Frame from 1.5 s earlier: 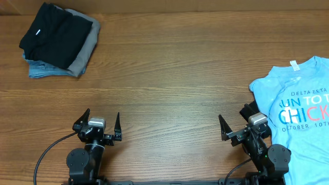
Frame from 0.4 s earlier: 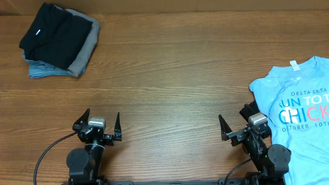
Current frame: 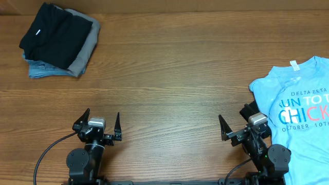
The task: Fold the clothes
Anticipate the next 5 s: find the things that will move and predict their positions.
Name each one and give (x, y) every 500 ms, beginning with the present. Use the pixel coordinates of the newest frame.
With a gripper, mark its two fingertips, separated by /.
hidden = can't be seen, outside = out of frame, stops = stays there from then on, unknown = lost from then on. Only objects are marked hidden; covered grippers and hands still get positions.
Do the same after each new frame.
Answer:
light blue printed T-shirt: (300, 119) (300, 119) (300, 119) (300, 119) (300, 119) (300, 119) (300, 119) (307, 107) (240, 109) (216, 100) (216, 100)
robot's left gripper: (89, 110)/(117, 113) (99, 108)/(124, 112) (92, 106)/(119, 107) (91, 89)/(118, 83) (99, 100)/(123, 92) (96, 100)/(121, 92) (96, 101)/(121, 93) (91, 107)/(117, 99) (40, 83)/(72, 68) (63, 70)/(95, 62) (101, 83)/(128, 83)
robot's right gripper: (219, 116)/(244, 106) (218, 116)/(242, 104) (225, 103)/(247, 98) (222, 71)/(244, 75) (239, 72)/(261, 82) (243, 80)/(260, 88) (257, 87)/(257, 87) (280, 31)/(280, 31) (136, 69)/(152, 60) (177, 44)/(205, 39) (227, 44)/(256, 47)

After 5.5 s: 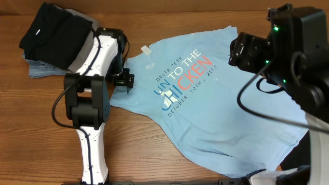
light blue printed T-shirt: (216, 100) (211, 101) (188, 105) (178, 106) (178, 106) (175, 106) (162, 102) (157, 101) (158, 100) (168, 95) (173, 93)
robot's left gripper: (105, 91)/(127, 92) (108, 101)/(108, 101) (77, 115)/(77, 115) (99, 70)/(117, 67) (124, 54)/(139, 56) (120, 58)/(121, 58) (90, 62)/(100, 60) (76, 38)/(92, 36) (71, 50)/(90, 48) (74, 54)/(91, 52) (69, 65)/(91, 63)
robot's right gripper: (232, 47)/(260, 55) (244, 42)/(268, 53) (261, 46)/(283, 59) (250, 46)/(274, 59) (240, 50)/(263, 63) (239, 53)/(263, 66) (239, 77)/(258, 88) (236, 86)/(249, 94) (241, 86)/(242, 86) (265, 43)/(268, 46) (259, 63)/(271, 74)

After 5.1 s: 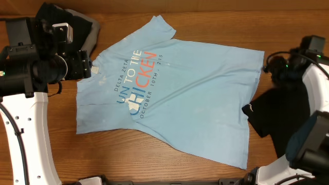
light blue printed T-shirt: (173, 93) (173, 93) (173, 93) (173, 93) (173, 93) (173, 93) (173, 93) (173, 93) (170, 94) (166, 96) (161, 99)
robot's left gripper: (68, 66)/(90, 63) (68, 68)/(91, 65) (69, 69)/(91, 66) (69, 70)/(92, 67) (62, 80)/(89, 76) (71, 100)/(89, 94) (84, 113)/(99, 107) (87, 114)/(102, 108) (89, 121)/(92, 119) (72, 139)/(72, 139) (85, 126)/(91, 120)
robot's right gripper: (260, 73)/(270, 83) (253, 102)/(260, 110) (258, 109)/(259, 109) (288, 98)/(290, 103) (286, 94)/(293, 108) (261, 89)/(272, 102) (242, 114)/(254, 126) (240, 131)/(245, 137) (241, 132)/(248, 139) (245, 112)/(255, 122) (230, 113)/(240, 122)

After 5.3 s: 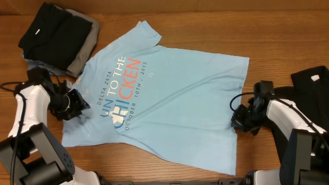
robot's left gripper: (82, 113)/(89, 107) (76, 108)/(86, 102) (68, 117)/(81, 111) (74, 128)/(83, 122) (81, 128)/(82, 127) (75, 122)/(81, 119) (81, 130)/(86, 127) (78, 130)/(88, 123) (82, 126)/(82, 126) (76, 116)/(76, 115) (78, 112)/(78, 112)
robot's right gripper: (233, 126)/(234, 127) (244, 115)/(256, 124) (238, 95)/(249, 105) (237, 98)/(248, 107) (237, 98)/(248, 107) (240, 100)/(252, 110) (240, 101)/(253, 111) (240, 102)/(253, 111) (240, 102)/(253, 111) (242, 102)/(255, 112) (234, 134)/(244, 144)

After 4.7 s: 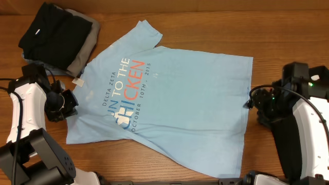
light blue printed T-shirt: (163, 103) (163, 103) (163, 103) (162, 102) (161, 97) (159, 91) (159, 91) (159, 91) (159, 90) (158, 87) (158, 87)
robot's left gripper: (76, 113)/(77, 112) (78, 112)/(78, 112) (78, 111)/(78, 111) (78, 110)/(78, 110) (75, 98)/(75, 98) (83, 93)/(83, 93) (82, 95)/(82, 95) (78, 95)/(78, 95) (76, 96)/(76, 96) (70, 90)/(70, 90) (70, 91)/(71, 91)
robot's right gripper: (243, 109)/(256, 120) (231, 141)/(241, 152) (233, 151)/(242, 164) (233, 160)/(234, 161) (235, 131)/(239, 137) (229, 139)/(237, 150) (230, 145)/(230, 145) (235, 142)/(235, 142) (241, 141)/(241, 141) (251, 126)/(251, 126) (246, 133)/(246, 133)

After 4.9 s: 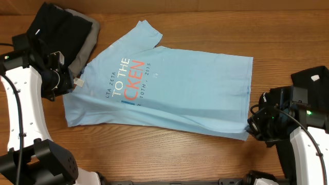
robot's left gripper: (71, 90)/(71, 90) (73, 85)/(73, 85) (80, 80)/(80, 80) (79, 76)/(86, 75) (77, 85)/(92, 83) (83, 75)/(92, 74) (98, 84)/(105, 83) (103, 82)/(103, 82) (117, 79)/(118, 79) (100, 81)/(110, 80) (110, 77)/(118, 77)
robot's right gripper: (246, 129)/(246, 130) (248, 130)/(248, 130) (245, 116)/(245, 116) (240, 101)/(245, 108) (237, 99)/(248, 113) (234, 104)/(245, 114) (231, 104)/(242, 114) stops

